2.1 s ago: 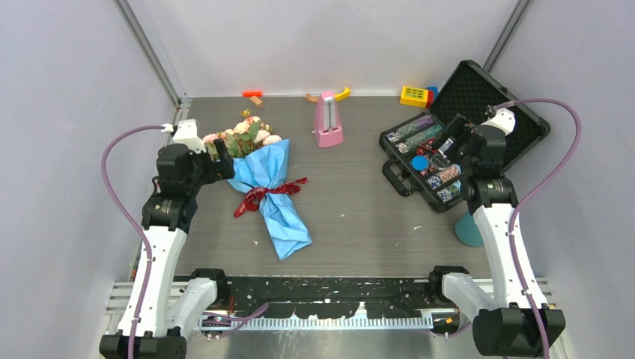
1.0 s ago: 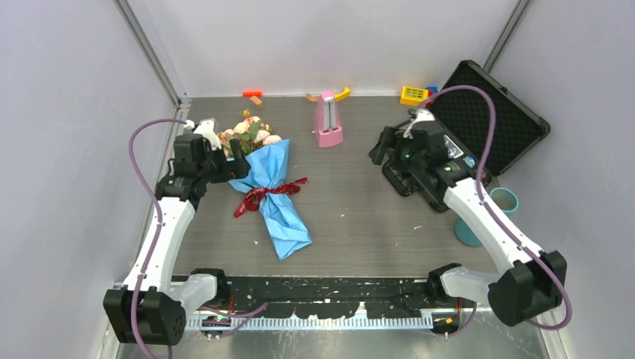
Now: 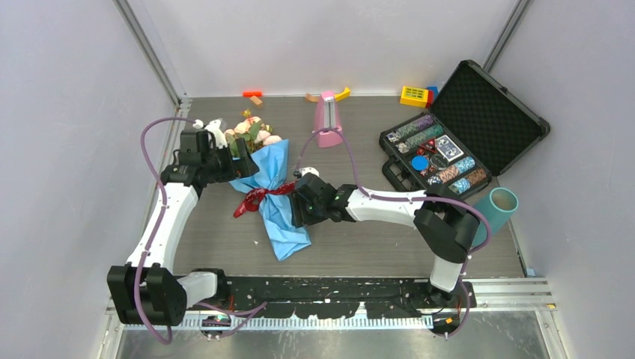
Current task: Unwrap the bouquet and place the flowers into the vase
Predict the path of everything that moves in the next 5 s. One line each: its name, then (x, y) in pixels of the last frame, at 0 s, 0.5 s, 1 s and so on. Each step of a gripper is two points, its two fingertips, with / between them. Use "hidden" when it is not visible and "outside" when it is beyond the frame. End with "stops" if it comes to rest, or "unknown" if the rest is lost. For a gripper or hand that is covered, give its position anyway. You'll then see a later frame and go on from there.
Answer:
flower bouquet wrapped in blue paper: (266, 181) (266, 181) (269, 179) (277, 171) stops
red ribbon: (267, 195) (267, 195) (270, 194) (285, 185) stops
robot's left gripper: (232, 173)/(258, 168) (233, 174)/(258, 168) (236, 175)/(260, 168) (256, 206)/(276, 195) (260, 201)/(276, 191) (263, 207)/(277, 199) (266, 201)/(278, 195) (268, 194)/(277, 191) (269, 198)/(276, 196) (273, 196)/(273, 196) (281, 176)/(282, 175)
robot's right gripper: (294, 222)/(307, 219) (296, 226)/(299, 225) (305, 219)/(305, 219) (328, 200)/(328, 200) (325, 189)/(333, 188) (337, 179)/(346, 179) (339, 181)/(349, 181) (334, 176)/(343, 176) stops

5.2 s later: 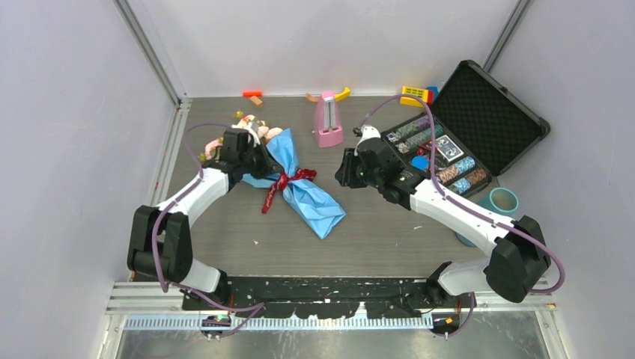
robot's left gripper: (282, 168)/(282, 168) (275, 163)/(276, 162) (264, 167)/(277, 160) (252, 191)/(269, 184) (260, 210)/(273, 203) (264, 203)/(274, 199) (272, 199)/(275, 198) (273, 196)/(274, 196) (273, 195)/(273, 195) (263, 197)/(263, 196) (261, 199)/(262, 198)
robot's right gripper: (336, 176)/(343, 176) (339, 176)/(346, 176) (340, 178)/(348, 177) (343, 180)/(350, 178) (343, 180)/(350, 179) (342, 180)/(348, 179) (335, 185)/(342, 185) (331, 195)/(340, 195) (327, 204)/(329, 204) (291, 233)/(291, 233) (305, 199)/(315, 196)

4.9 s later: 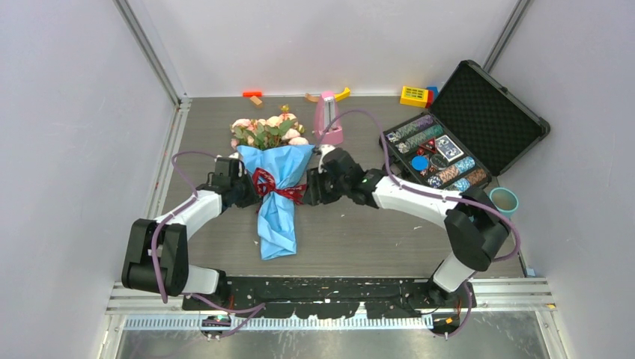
robot's right gripper: (303, 202)/(314, 199) (317, 191)/(326, 192) (310, 184)/(319, 187) (306, 182)/(314, 188) (303, 184)/(310, 190) (303, 184)/(306, 187) (310, 184)/(310, 184) (312, 183)/(312, 183) (309, 184)/(313, 187) (305, 186)/(311, 191) (298, 186)/(303, 192)

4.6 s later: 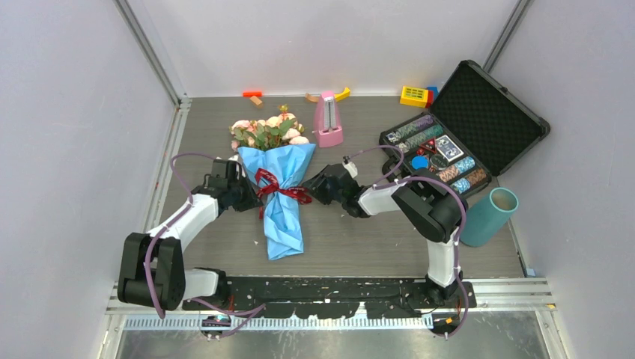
robot's left gripper: (261, 203)/(261, 203) (261, 203)/(261, 203) (260, 203)/(260, 202) (260, 203)/(260, 203) (260, 203)/(260, 203) (257, 201)/(258, 201) (253, 201)/(253, 200) (250, 200)/(251, 200) (248, 199)/(248, 199) (243, 199)/(244, 198) (240, 198)/(240, 198)
robot's right gripper: (303, 185)/(309, 191) (298, 187)/(302, 194) (295, 185)/(299, 193) (297, 187)/(299, 190) (301, 187)/(301, 187) (303, 183)/(303, 183) (307, 182)/(307, 182) (309, 182)/(309, 182) (312, 184)/(312, 184) (317, 184)/(317, 184) (321, 184)/(321, 184)

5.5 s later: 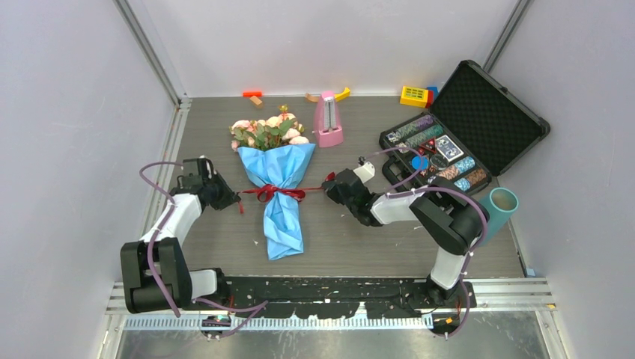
robot's left gripper: (237, 198)/(238, 198) (233, 197)/(233, 196) (229, 197)/(230, 196) (225, 195)/(225, 195) (223, 196)/(223, 196) (219, 195)/(220, 194) (216, 193)/(216, 193) (207, 190)/(207, 190) (200, 188)/(200, 187) (192, 184)/(193, 184) (185, 182)/(186, 181)
robot's right gripper: (325, 184)/(325, 184) (329, 181)/(329, 181) (336, 181)/(336, 181) (341, 179)/(341, 179) (347, 180)/(347, 180) (351, 180)/(351, 180) (356, 180)/(356, 180) (358, 178)/(358, 178) stops

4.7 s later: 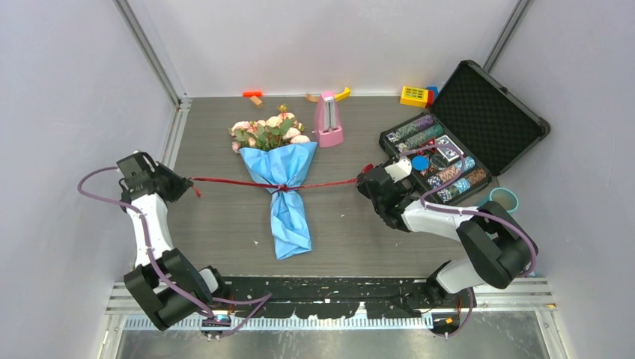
robot's left gripper: (190, 183)/(190, 183) (184, 183)/(184, 182) (178, 182)/(179, 181) (176, 183)/(177, 182) (176, 183)/(176, 182) (176, 188)/(186, 174) (220, 175)/(243, 168) (277, 187)/(292, 191) (277, 188)/(287, 190) (277, 184)/(287, 186) (282, 185)/(283, 185)
robot's right gripper: (361, 176)/(361, 176) (362, 175)/(362, 175) (363, 175)/(363, 175) (367, 173)/(367, 173) (373, 171)/(373, 171) (375, 171)/(375, 171) (368, 168)/(379, 174) (373, 168)/(389, 176) (370, 175)/(385, 181) (366, 178)/(381, 184) (361, 177)/(376, 183)

